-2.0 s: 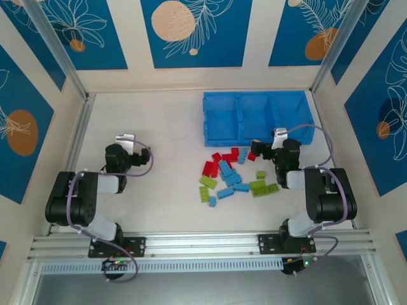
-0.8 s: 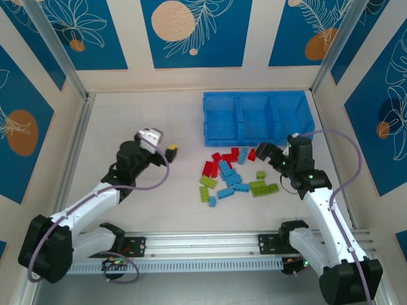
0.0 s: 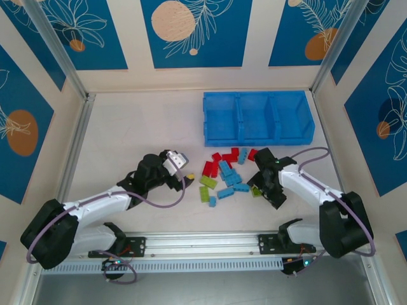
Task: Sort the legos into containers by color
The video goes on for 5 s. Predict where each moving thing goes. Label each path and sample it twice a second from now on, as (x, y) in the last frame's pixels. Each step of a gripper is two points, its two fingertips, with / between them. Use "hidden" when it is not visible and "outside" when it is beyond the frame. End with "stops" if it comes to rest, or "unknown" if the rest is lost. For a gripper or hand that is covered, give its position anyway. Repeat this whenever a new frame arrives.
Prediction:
long green lego brick: (261, 191) (260, 196) (262, 192) (282, 131) (293, 119) (291, 122) (289, 124) stops
long blue lego brick: (225, 168) (225, 168) (225, 168) (225, 168) (225, 168) hidden hidden hidden hidden hidden (226, 125)
robot's left gripper: (178, 156)/(192, 174) (178, 156)/(193, 174) (178, 156)/(193, 174) (176, 154)/(192, 172) (170, 153)/(188, 166) (191, 154)/(206, 156) (216, 169)/(232, 169) (219, 169)/(231, 168) (221, 166)/(227, 166) (219, 112)/(225, 112) (220, 110)/(232, 110)
robot's right gripper: (255, 188)/(273, 202) (262, 191)/(268, 198) (266, 187)/(268, 191) (289, 127)/(291, 129) (296, 111)/(302, 118) (270, 125)/(280, 134) (259, 167)/(274, 175) (260, 175)/(276, 183) (262, 174)/(277, 183) (262, 171)/(277, 181) (262, 170)/(278, 181)

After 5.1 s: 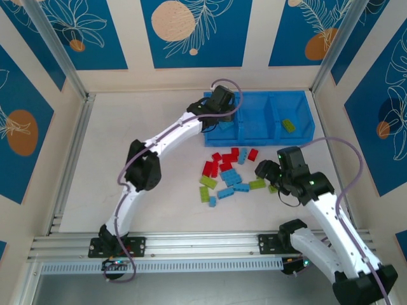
red lego brick: (252, 154) (252, 154) (254, 156) (256, 149) (256, 136) (256, 122) (256, 117) stops
small green lego brick: (261, 175) (261, 175) (261, 175) (261, 175) (261, 175) (261, 175) (261, 175) (261, 175) (267, 164) (283, 138) (289, 128)
robot's left gripper: (218, 111)/(230, 111) (193, 151)/(204, 156) (184, 165)/(195, 174) (183, 162)/(194, 172) (180, 160)/(196, 174) (179, 159)/(196, 174) (180, 160)/(197, 175) (181, 160)/(199, 177) (178, 158)/(197, 174) (176, 158)/(195, 173) (172, 157)/(192, 172)
robot's right gripper: (261, 170)/(276, 180) (252, 152)/(267, 160) (250, 152)/(261, 158) (258, 152)/(263, 156) (255, 112)/(260, 115) (253, 111)/(263, 116) (263, 154)/(276, 162) (254, 172)/(269, 176) (254, 173)/(263, 175) (267, 153)/(273, 156) (289, 119)/(296, 125)

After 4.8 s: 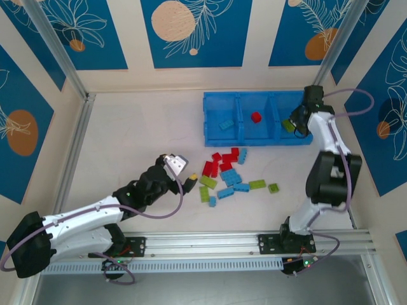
small green lego brick: (293, 123) (285, 136) stops
robot's left gripper: (174, 158)/(194, 174) (170, 157)/(191, 172) (176, 158)/(194, 162) (197, 170)/(206, 170) (200, 181)/(218, 184) (197, 180)/(217, 186) (204, 198)/(221, 204) (209, 199)/(216, 202) (214, 174)/(218, 176) (221, 112)/(231, 113) (208, 126)/(218, 129)
robot's right gripper: (295, 122)/(299, 126) (288, 118)/(297, 127) (235, 162)/(248, 166) (234, 180)/(249, 181) (233, 178)/(248, 180) (233, 178)/(248, 180) (239, 174)/(255, 177) (241, 176)/(257, 180) (246, 174)/(261, 180) (248, 174)/(264, 180) (240, 177)/(256, 181)

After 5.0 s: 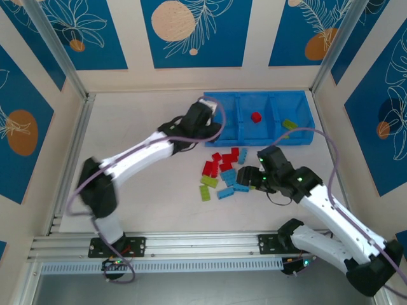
long green lego brick: (205, 193) (205, 193) (205, 193) (221, 179) (263, 141) (287, 125) hidden (283, 131) stops
robot's left gripper: (208, 125)/(218, 128) (155, 164)/(175, 174) (150, 170)/(171, 182) (152, 169)/(173, 182) (153, 169)/(174, 183) (153, 170)/(174, 183) (154, 170)/(174, 183) (160, 171)/(180, 186) stops
robot's right gripper: (240, 177)/(257, 181) (206, 189)/(223, 186) (201, 195)/(215, 190) (203, 196)/(210, 195) (256, 136)/(263, 139) (286, 113)/(297, 120) (262, 133)/(276, 141) (225, 170)/(242, 168) (219, 169)/(235, 165) (222, 169)/(232, 166) (239, 146)/(250, 146)

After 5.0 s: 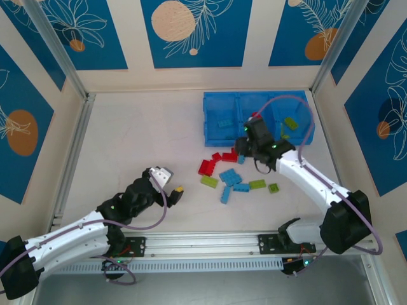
long blue lego brick: (226, 194) (226, 194) (226, 194) hidden hidden hidden hidden hidden (219, 137) stops
robot's left gripper: (160, 171)/(180, 186) (159, 171)/(179, 185) (172, 166)/(193, 175) (212, 186)/(228, 193) (221, 195)/(227, 198) (220, 156)/(225, 157) (222, 107)/(231, 109) (216, 130)/(226, 135) (195, 175)/(205, 187) (194, 167)/(209, 184) (190, 165)/(207, 184)
robot's right gripper: (240, 145)/(251, 146) (253, 106)/(268, 110) (235, 150)/(251, 151) (252, 178)/(270, 183) (252, 178)/(270, 184) (250, 178)/(267, 184) (250, 174)/(267, 181) (258, 174)/(276, 187) (270, 175)/(282, 192) (272, 186)/(275, 192) (291, 128)/(295, 134)

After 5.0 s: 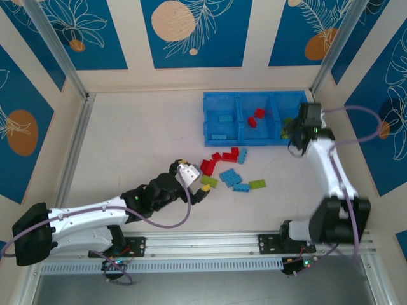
long blue lego brick: (241, 187) (241, 187) (241, 187) (241, 187) (241, 187) hidden hidden (214, 111) stops
robot's left gripper: (190, 165)/(207, 184) (188, 163)/(206, 182) (185, 162)/(204, 179) (187, 162)/(205, 181) (189, 164)/(206, 183) (188, 163)/(206, 182) (170, 156)/(193, 169) (167, 155)/(190, 168) (174, 156)/(195, 163) (194, 168)/(205, 170) (198, 169)/(208, 171)
robot's right gripper: (291, 129)/(295, 135) (287, 104)/(297, 117) (250, 150)/(264, 157) (235, 184)/(255, 186) (231, 186)/(250, 188) (232, 180)/(246, 181) (215, 114)/(228, 116) (214, 104)/(233, 106) (232, 167)/(251, 166) (236, 178)/(255, 179) (236, 178)/(255, 179)

